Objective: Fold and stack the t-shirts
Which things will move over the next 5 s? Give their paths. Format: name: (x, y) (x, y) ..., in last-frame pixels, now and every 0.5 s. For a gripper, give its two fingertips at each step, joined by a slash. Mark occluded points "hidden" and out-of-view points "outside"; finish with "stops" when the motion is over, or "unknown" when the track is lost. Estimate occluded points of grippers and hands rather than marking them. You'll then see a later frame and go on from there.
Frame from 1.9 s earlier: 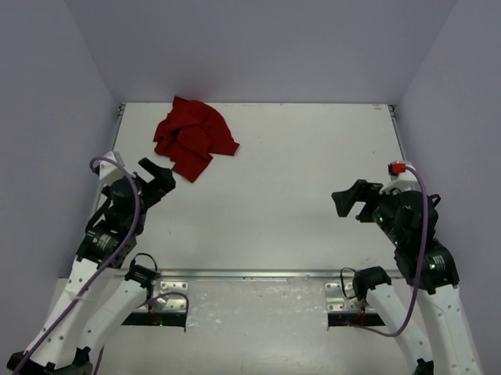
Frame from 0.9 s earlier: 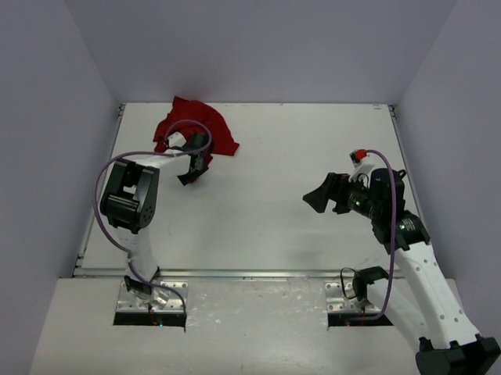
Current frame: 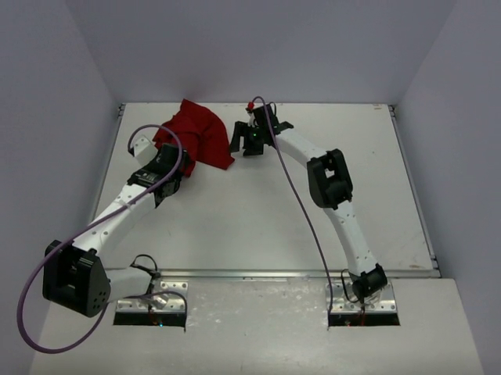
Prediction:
red t-shirt: (194, 138) (194, 138) (203, 147) (229, 159) (260, 151) (258, 147) (240, 170) (247, 120) (255, 70) (256, 119) (249, 163)
robot's left gripper: (168, 177)/(168, 177) (170, 181)/(170, 181) (156, 137)/(156, 137) (86, 66)/(86, 66) (106, 60)/(106, 60) (32, 45)/(32, 45) (111, 33)/(111, 33) (174, 37)/(174, 37) outside (163, 116)/(163, 116) (166, 175)/(166, 175)
robot's right gripper: (228, 152)/(243, 154) (225, 158)/(233, 160) (252, 165)/(252, 165) (375, 92)/(375, 92) (421, 99)/(421, 99) (459, 102)/(459, 102) (392, 75)/(392, 75) (359, 94)/(359, 94) (396, 37)/(396, 37) (355, 146)/(355, 146) (345, 208)/(345, 208)

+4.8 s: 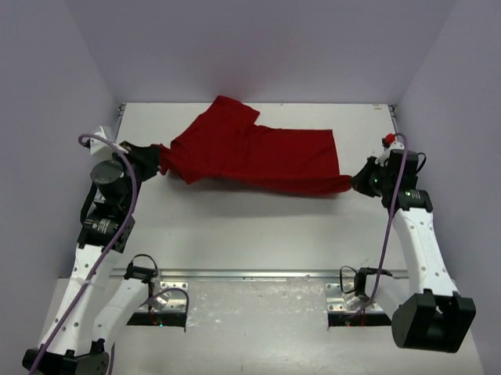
red t-shirt: (249, 152) (248, 175) (248, 180) (253, 129) (245, 116) (231, 177) (241, 161) (261, 62) (255, 105) (248, 179) (248, 195)
robot's left gripper: (157, 148)/(157, 147) (171, 196)/(171, 196) (164, 198)/(164, 198) (143, 44)/(143, 44) (75, 14)/(75, 14) outside (171, 20)/(171, 20) outside (148, 74)/(148, 74) (161, 181)/(161, 181) (168, 217)/(168, 217)
robot's right gripper: (351, 181)/(351, 181) (347, 208)/(347, 208) (343, 219)/(343, 219) (379, 86)/(379, 86) (401, 76)/(401, 76) (445, 98)/(445, 98) (367, 87)/(367, 87) (391, 36)/(391, 36) (359, 126)/(359, 126) (347, 200)/(347, 200) (341, 225)/(341, 225)

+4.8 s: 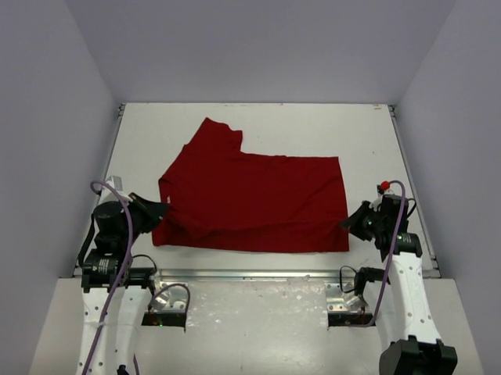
red t-shirt: (248, 195) (248, 195) (248, 195) (248, 194) (248, 193) (248, 191) (248, 191) (248, 189) (248, 182) (248, 170) (248, 168)
robot's left gripper: (167, 206)/(167, 206) (162, 220)/(162, 220) (158, 216)/(158, 216) (158, 214)/(158, 214) (161, 210)/(161, 210) (155, 207)/(162, 196) (155, 211)/(173, 190) (157, 240)/(176, 219) (161, 211)/(179, 193) (162, 206)/(179, 189) (154, 198)/(173, 177)
robot's right gripper: (341, 223)/(341, 223) (341, 228)/(341, 228) (342, 230)/(342, 230) (342, 231)/(342, 231) (344, 219)/(344, 219) (334, 207)/(350, 215) (288, 211)/(308, 208) (293, 230)/(315, 230) (291, 216)/(313, 215) (294, 194)/(317, 190) (268, 190)/(293, 184)

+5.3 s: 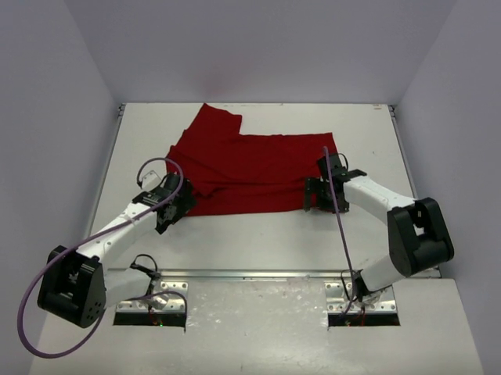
robot's left gripper: (166, 224)/(187, 207) (162, 218)/(172, 210) (160, 213)/(172, 203) (165, 214)/(173, 208) (165, 208)/(165, 208) (161, 207)/(161, 207) (156, 206)/(162, 201) (167, 209)/(178, 203) (173, 201)/(173, 201) (166, 199)/(166, 199) (162, 200)/(162, 200)
robot's right gripper: (306, 210)/(331, 211) (313, 203)/(335, 206) (314, 202)/(336, 204) (312, 203)/(335, 205) (316, 213)/(340, 215) (317, 204)/(339, 205) (316, 202)/(337, 202) (315, 199)/(337, 199) (315, 202)/(336, 202) (316, 208)/(334, 207) (325, 207)/(336, 207)

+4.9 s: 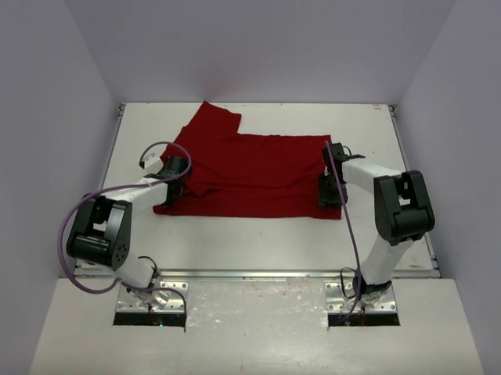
robot's left gripper: (164, 199)/(164, 199) (156, 201)/(159, 200) (153, 202)/(169, 190) (179, 198)/(196, 187) (195, 202)/(199, 198) (196, 198)/(203, 192) (197, 184)/(205, 178) (200, 166)/(215, 159) (161, 155)/(178, 140) (165, 176)/(173, 168) (177, 175)/(177, 175)
robot's right gripper: (324, 208)/(334, 208) (330, 206)/(343, 205) (320, 195)/(342, 195) (300, 190)/(323, 187) (302, 192)/(325, 189) (300, 194)/(322, 190) (299, 196)/(321, 192) (298, 198)/(319, 194) (290, 198)/(310, 194) (286, 198)/(306, 193) (286, 198)/(305, 193)

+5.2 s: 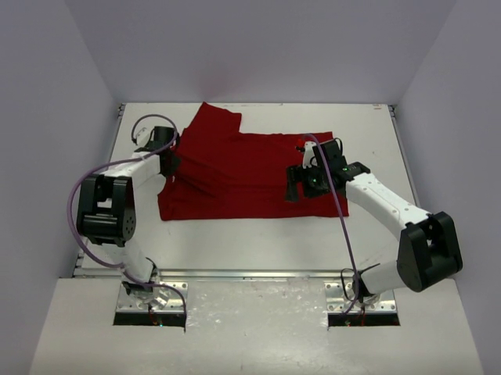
robot's left gripper: (171, 168)/(171, 168) (174, 156)/(178, 153) (157, 186)/(177, 167) (159, 224)/(175, 207) (157, 212)/(163, 206) (154, 209)/(160, 202) (154, 190)/(172, 170) (161, 202)/(176, 180) (160, 210)/(176, 189) (165, 209)/(182, 190) (165, 207)/(183, 188)
robot's right gripper: (286, 198)/(305, 193) (285, 199)/(305, 194) (291, 198)/(313, 196) (308, 198)/(330, 199) (317, 211)/(331, 210) (319, 210)/(335, 210) (301, 177)/(322, 174) (216, 165)/(223, 163) (201, 160)/(208, 157) (204, 172)/(211, 169) (206, 172)/(210, 170)

